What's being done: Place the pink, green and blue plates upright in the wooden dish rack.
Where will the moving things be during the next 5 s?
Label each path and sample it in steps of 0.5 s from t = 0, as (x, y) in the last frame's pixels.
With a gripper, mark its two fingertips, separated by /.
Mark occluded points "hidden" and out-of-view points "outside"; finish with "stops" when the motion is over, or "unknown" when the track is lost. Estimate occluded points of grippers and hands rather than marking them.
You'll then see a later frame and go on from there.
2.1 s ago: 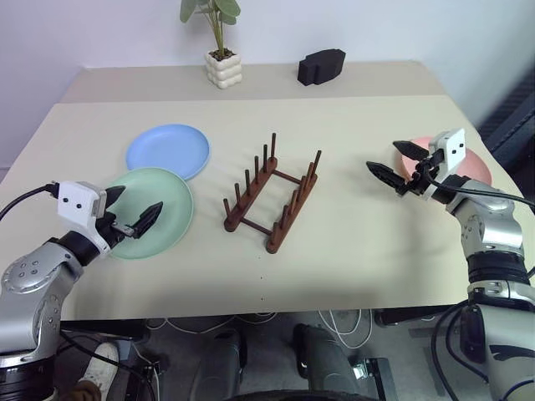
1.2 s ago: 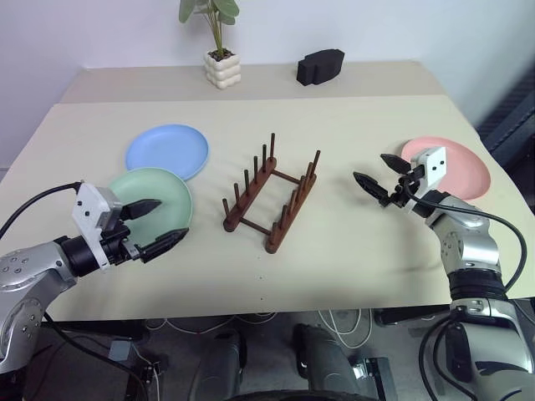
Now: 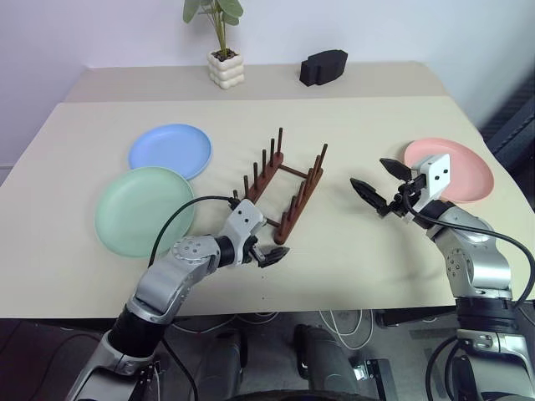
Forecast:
wooden dish rack: (282, 190) (283, 182) (301, 200) (313, 216) (309, 208) (306, 202) (307, 202) (307, 201) (307, 196) (308, 193) (309, 190)
left gripper: (267, 221)/(289, 249) (273, 227)/(278, 233) (265, 235)/(271, 248) (266, 246)/(268, 261) (265, 236)/(268, 254) (258, 226)/(263, 259) (237, 245)/(246, 270) (255, 261)/(260, 271) (259, 231)/(266, 239) (268, 232)/(274, 241) (277, 233)/(283, 242)
right gripper: (350, 178)/(380, 159) (350, 178)/(380, 159) (368, 184)/(400, 165) (386, 188)/(420, 170) (389, 189)/(424, 170) (390, 190)/(421, 174) (391, 205)/(405, 196) (362, 231)/(364, 227) (346, 218)/(349, 215) stops

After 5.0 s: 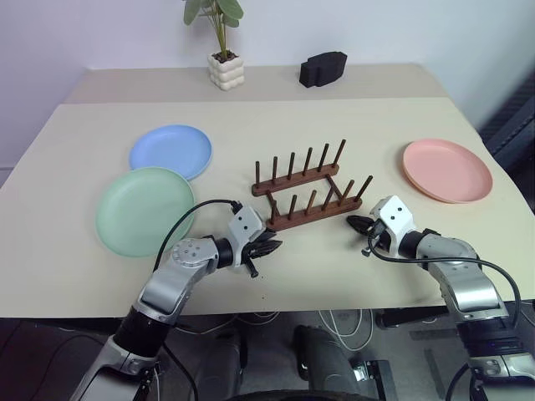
wooden dish rack: (309, 190) (311, 183) (312, 179) stops
pink plate: (448, 170) (448, 170) (448, 170) (448, 170) (448, 170) (451, 166) (457, 157) (464, 148) (438, 97) (383, 70) (375, 96)
left gripper: (277, 233)/(283, 242) (269, 219)/(275, 226) (262, 209)/(269, 215) (259, 206)/(267, 213) (253, 210)/(265, 225) (249, 216)/(269, 245) (255, 209)/(276, 240) (260, 202)/(282, 235) (256, 183)/(278, 216) (246, 177)/(268, 210) (247, 177)/(270, 210)
right gripper: (346, 219)/(349, 216) (344, 218)/(346, 215) (342, 215)/(345, 212) (343, 211)/(346, 209) (362, 207)/(377, 194) (397, 194)/(424, 169) (410, 181)/(430, 164) (423, 167)/(436, 158) (414, 112)/(426, 108) (392, 68)/(408, 68) (388, 86)/(401, 87)

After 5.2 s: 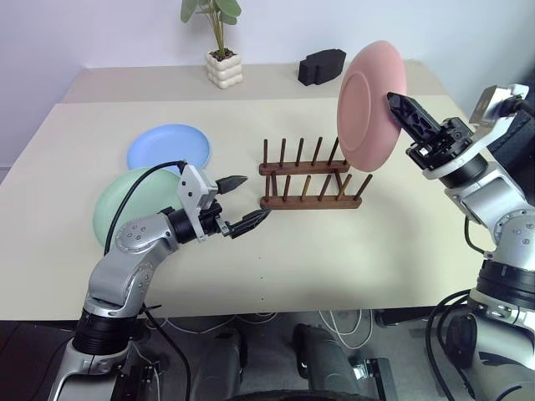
pink plate: (371, 106) (373, 117) (368, 137) (366, 149) stops
green plate: (144, 212) (144, 212) (144, 212) (144, 212) (144, 212) (144, 212) (144, 212) (147, 198) (171, 163) (217, 106) (232, 92)
blue plate: (169, 154) (169, 154) (169, 154) (169, 154) (168, 153) (169, 152) (169, 151) (170, 141) hidden (168, 141) (168, 141)
left gripper: (247, 177)/(271, 210) (247, 178)/(271, 210) (246, 180)/(270, 211) (243, 178)/(267, 210) (144, 156)/(186, 161) (79, 177)/(125, 175) (85, 203)/(118, 200) (95, 206)/(107, 205) (118, 166)/(124, 165) (156, 101)/(162, 100) (169, 84)/(175, 83)
right gripper: (387, 94)/(398, 94) (388, 101)/(399, 102) (390, 104)/(402, 105) (425, 79)/(440, 83) (340, 149)/(359, 113) (299, 194)/(311, 147) (292, 201)/(303, 155) (290, 200)/(302, 155) (288, 190)/(302, 142) (267, 182)/(277, 134) (258, 173)/(263, 139)

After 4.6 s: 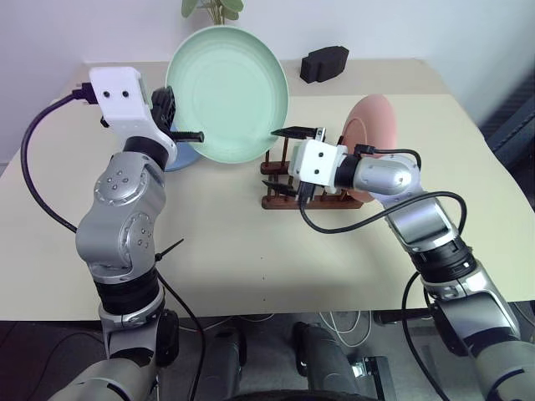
green plate: (227, 94) (233, 92) (239, 90) (255, 78) (281, 48) (304, 43) (325, 86) (327, 109) (325, 118) (325, 143) (326, 148)
left gripper: (165, 88)/(171, 86) (171, 84)/(176, 82) (177, 79)/(182, 78) (175, 92)/(194, 93) (173, 125)/(203, 137) (180, 155)/(218, 175) (207, 163)/(241, 186) (213, 168)/(247, 191) stops
right gripper: (262, 180)/(271, 133) (257, 171)/(261, 140) (253, 162)/(252, 147) (260, 139)/(261, 132) (279, 96)/(290, 89) (301, 74)/(321, 68) (326, 97)/(344, 94) (328, 112)/(344, 111) (325, 121)/(341, 120) (320, 121)/(345, 122) (321, 106)/(345, 97)

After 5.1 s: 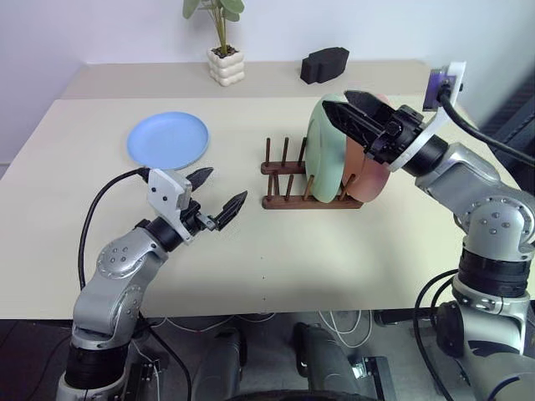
blue plate: (168, 141) (168, 141) (169, 140) (169, 139) (188, 117) (233, 70) (239, 64) (235, 64) (232, 62) (239, 25) (260, 45)
left gripper: (213, 168)/(247, 190) (115, 128)/(153, 124) (113, 153)/(138, 144) (131, 156)/(144, 150) (144, 122)/(149, 118) (174, 57)/(180, 54) (166, 42)/(184, 37) (140, 31)/(178, 25) (104, 22)/(166, 14) (101, 95)/(157, 96) (134, 140)/(182, 147)
right gripper: (322, 102)/(344, 91) (283, 131)/(308, 85) (271, 148)/(292, 101) (268, 155)/(289, 107) (258, 157)/(275, 109) (237, 156)/(244, 107) (232, 151)/(236, 112) (232, 143)/(232, 121) (232, 134)/(231, 127) (226, 68)/(238, 60) (251, 67)/(271, 61)

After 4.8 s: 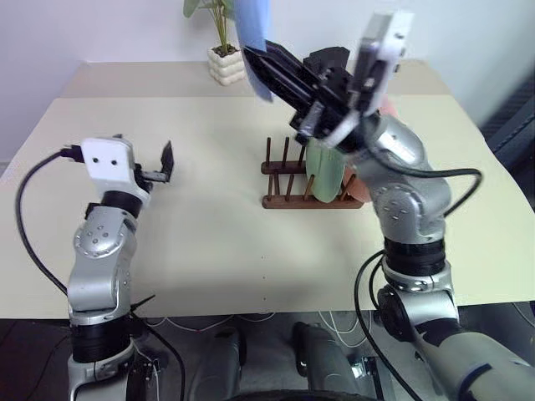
green plate: (326, 148) (326, 148) (328, 148) (331, 148) (334, 148) (340, 149) (343, 150) (343, 150) (342, 152) (336, 151) (329, 149)
blue plate: (253, 21) (269, 80) (278, 110) (281, 122) (282, 140) (282, 148) stops
left gripper: (120, 134)/(171, 140) (156, 149)/(200, 157) (184, 166)/(222, 179) (204, 182)/(238, 199) (213, 188)/(245, 207) (217, 190)/(248, 210) (231, 197)/(261, 220) (249, 204)/(276, 230) (255, 203)/(282, 229) (242, 194)/(270, 218) (228, 186)/(258, 205)
right gripper: (242, 48)/(263, 40) (264, 96)/(282, 92) (276, 118)/(292, 116) (279, 125)/(294, 124) (275, 127)/(295, 126) (272, 111)/(297, 101) (315, 135)/(330, 124) (362, 178)/(364, 173) (358, 181)/(361, 176) (405, 134)/(411, 128) (458, 84)/(466, 78)

